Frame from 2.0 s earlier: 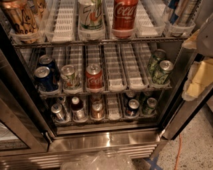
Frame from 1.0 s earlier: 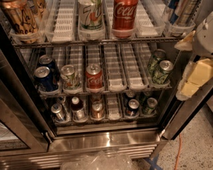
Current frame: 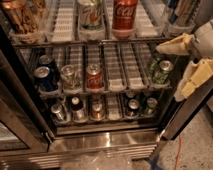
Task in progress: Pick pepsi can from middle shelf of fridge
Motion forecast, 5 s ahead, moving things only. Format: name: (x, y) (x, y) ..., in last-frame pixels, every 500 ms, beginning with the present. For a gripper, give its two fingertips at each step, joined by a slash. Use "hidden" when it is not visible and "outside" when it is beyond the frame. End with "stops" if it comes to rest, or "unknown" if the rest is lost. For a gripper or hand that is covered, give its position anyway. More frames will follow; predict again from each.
robot gripper: (156, 48)/(177, 100) (143, 68)/(155, 121) (139, 73)/(150, 129) (129, 89)/(140, 149) (118, 105)/(131, 169) (108, 100)/(115, 158) (102, 97)/(102, 153) (98, 99)/(97, 156) (93, 102)/(88, 160) (86, 104)/(77, 162) (79, 103)/(68, 159)

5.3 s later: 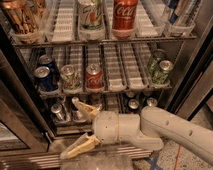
robot gripper: (74, 102)/(62, 157) (72, 100)/(53, 151) (69, 100)/(40, 147) (70, 99)/(38, 144) (71, 98)/(38, 142) (72, 98)/(38, 140) (85, 92)/(48, 129) (89, 91)/(50, 126) (94, 89)/(53, 123) (90, 83)/(43, 121) (91, 82)/(43, 116)

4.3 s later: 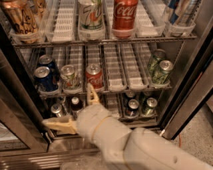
robot gripper: (89, 84)/(43, 122) (90, 83)/(43, 118) (92, 82)/(45, 115) (93, 84)/(45, 114) (88, 88)/(41, 117) (85, 88)/(44, 113) (74, 93)/(52, 106) (64, 97)/(60, 100) (63, 98)/(60, 100) (63, 90)/(46, 103) (74, 84)/(30, 114)

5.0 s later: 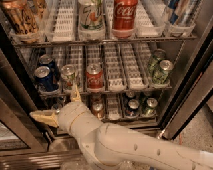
white and green 7up can: (70, 78) (69, 77) (69, 77) (70, 77) (70, 78) (70, 78) (70, 78) (71, 77) (73, 75) (72, 73) (72, 73)
robot gripper: (74, 84)/(30, 114) (68, 82)/(26, 111) (64, 82)/(27, 108) (60, 84)/(31, 104) (56, 85)/(34, 100) (57, 82)/(31, 101) (56, 79)/(28, 100) (56, 77)/(28, 97) (61, 75)/(34, 93) (60, 72)/(32, 88) (57, 71)/(34, 85)

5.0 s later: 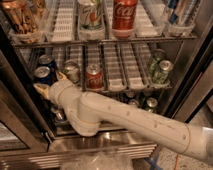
blue pepsi can: (46, 79) (46, 79) (46, 78) (45, 78) (44, 78) (42, 78) (39, 79) (36, 82) (37, 87) (38, 89) (42, 97)
blue pepsi can: (48, 67) (48, 67) (48, 67) (48, 67) (48, 67) (48, 68) (47, 70) (47, 75) (45, 79) stops
white and green 7up can: (72, 73) (72, 75) (72, 76) (72, 77) stops
robot gripper: (57, 71)/(34, 85) (55, 72)/(35, 84) (55, 72)/(35, 84) (54, 72)/(35, 84) (54, 71)/(34, 84) (52, 70)/(32, 85) (49, 72)/(29, 86) (47, 75)/(26, 90) (48, 80)/(26, 96) (49, 82)/(27, 98) (54, 90)/(30, 105)

